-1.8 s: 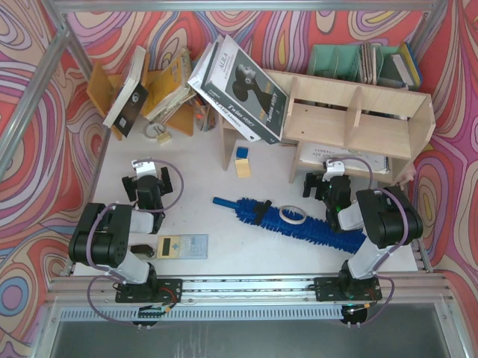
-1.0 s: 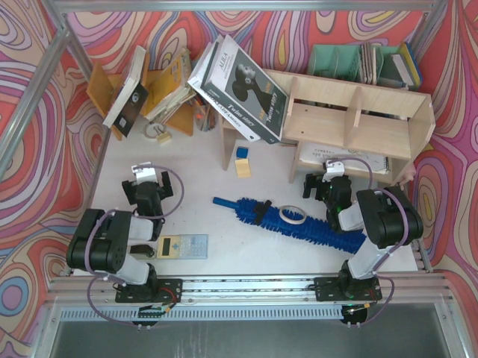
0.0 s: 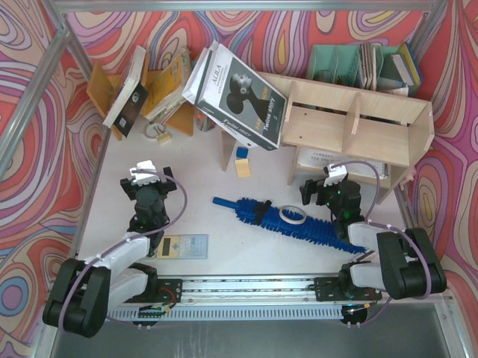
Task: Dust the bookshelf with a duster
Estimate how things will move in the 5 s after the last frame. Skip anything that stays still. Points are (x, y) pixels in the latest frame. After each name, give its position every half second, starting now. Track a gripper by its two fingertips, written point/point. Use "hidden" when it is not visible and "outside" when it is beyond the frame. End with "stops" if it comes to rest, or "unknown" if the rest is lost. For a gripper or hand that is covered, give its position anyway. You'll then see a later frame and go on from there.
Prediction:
robot's left gripper: (137, 177)/(163, 170) (144, 178)/(171, 171) (146, 179)/(171, 171) (137, 193)/(156, 176) (138, 197)/(158, 181) (141, 193)/(162, 177) (142, 195)/(163, 179) (148, 199)/(170, 184) (154, 204)/(177, 193) (160, 205)/(184, 197) (163, 205)/(186, 198)
robot's right gripper: (302, 186)/(324, 181) (301, 186)/(323, 180) (298, 184)/(320, 177) (292, 184)/(309, 180) (291, 193)/(308, 190) (279, 203)/(303, 198) (275, 201)/(299, 198) (259, 213)/(277, 208) (254, 217)/(271, 206) (253, 214)/(265, 203) (252, 210)/(261, 201)

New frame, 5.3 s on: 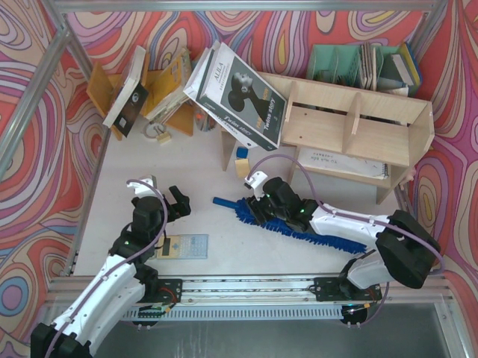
black clip: (261, 212) (261, 212) (261, 212) (261, 212) (261, 212) (261, 212) (261, 212) (260, 211) (251, 217) (237, 230) (227, 244)
robot's right gripper: (251, 211)/(261, 202) (253, 212)/(260, 204) (254, 211)/(259, 206) (255, 210)/(259, 206) (249, 208)/(255, 202) (251, 207)/(263, 196) (251, 212)/(261, 203) (252, 210)/(259, 204) (246, 206)/(252, 200) (226, 234)/(231, 226) (218, 243)/(222, 235)

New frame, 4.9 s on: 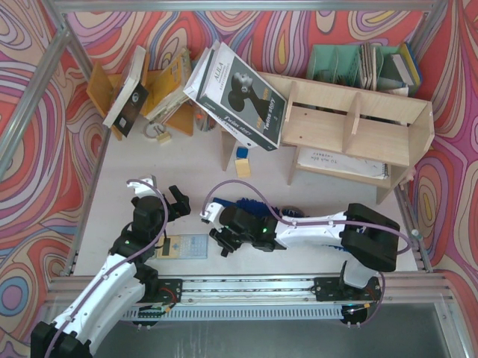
robot's right gripper: (219, 243)/(223, 234) (212, 247)/(218, 236) (217, 232)/(226, 219) (255, 216)/(266, 209) (273, 212)/(283, 208) (277, 216)/(286, 213) (280, 218)/(286, 215) (280, 217)/(285, 215) (279, 210)/(282, 209) (257, 219)/(260, 217) (239, 245)/(241, 241)

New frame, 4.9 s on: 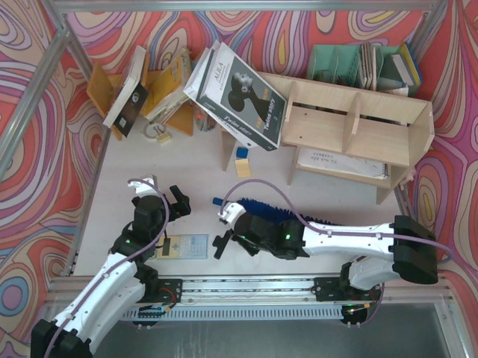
robot's left gripper: (163, 204)/(186, 198) (163, 204)/(186, 198) (163, 204)/(186, 198) (163, 205)/(187, 198) (163, 204)/(186, 198) (163, 204)/(187, 198) (164, 205)/(187, 198) (164, 205)/(187, 199) (164, 205)/(188, 199) (165, 206)/(188, 200) (173, 200)/(196, 194)
robot's right gripper: (239, 243)/(242, 239) (238, 253)/(240, 250) (236, 254)/(243, 242) (245, 236)/(267, 229) (283, 238)/(304, 251) (299, 234)/(321, 249) (300, 222)/(316, 241) (301, 216)/(311, 238) (300, 213)/(306, 233) (303, 224)/(305, 230) (304, 225)/(304, 225)

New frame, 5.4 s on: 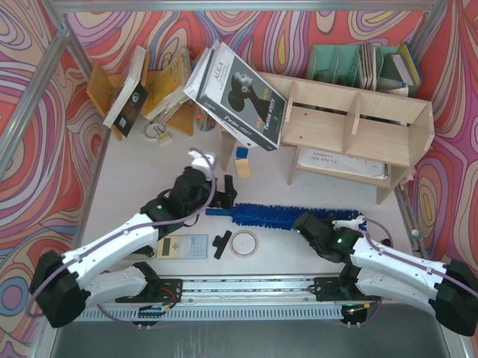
blue fluffy duster: (288, 217) (290, 216) (291, 216) (293, 214) (294, 213) (296, 203) (299, 212) (298, 214) (300, 212) stops
robot's left gripper: (211, 186)/(235, 192) (221, 203)/(240, 218) (226, 210)/(239, 224) (232, 209)/(238, 217) (235, 215)/(239, 223) (250, 217)/(252, 224) (256, 224)/(259, 231) (257, 225)/(260, 233) (257, 226)/(259, 233) (249, 220)/(258, 238) (254, 231)/(257, 240)
robot's right gripper: (304, 221)/(304, 221) (307, 219)/(307, 220) (307, 218)/(307, 219) (308, 218)/(308, 218) (310, 218)/(310, 219) (308, 208)/(309, 222) (305, 204)/(306, 220) (307, 205)/(307, 213) (308, 207)/(308, 207) (308, 205)/(308, 205) (310, 204)/(310, 204)

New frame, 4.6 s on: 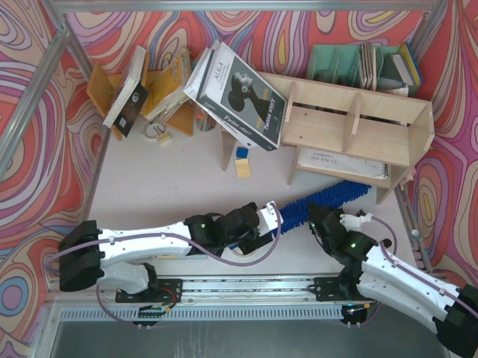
blue fluffy duster: (301, 211) (303, 210) (303, 209) (300, 210) (301, 218) (306, 220) (307, 193) (296, 142) (245, 94) (213, 82) (205, 73)
robot's left gripper: (251, 222)/(259, 239) (254, 230)/(257, 237) (253, 228)/(256, 235) (243, 229)/(247, 236) (241, 237)/(244, 245) (246, 237)/(249, 245) (253, 224)/(257, 232) (234, 200)/(240, 206) (208, 171)/(217, 175) (195, 156)/(204, 158) (201, 145)/(210, 147)
robot's right gripper: (308, 205)/(308, 205) (311, 204)/(311, 204) (312, 198)/(312, 205) (317, 181)/(319, 204) (332, 156)/(344, 178) (342, 139)/(365, 157) (351, 116)/(381, 128) (362, 109)/(394, 121) (348, 113)/(380, 124) (342, 117)/(374, 127) (340, 120)/(372, 130)

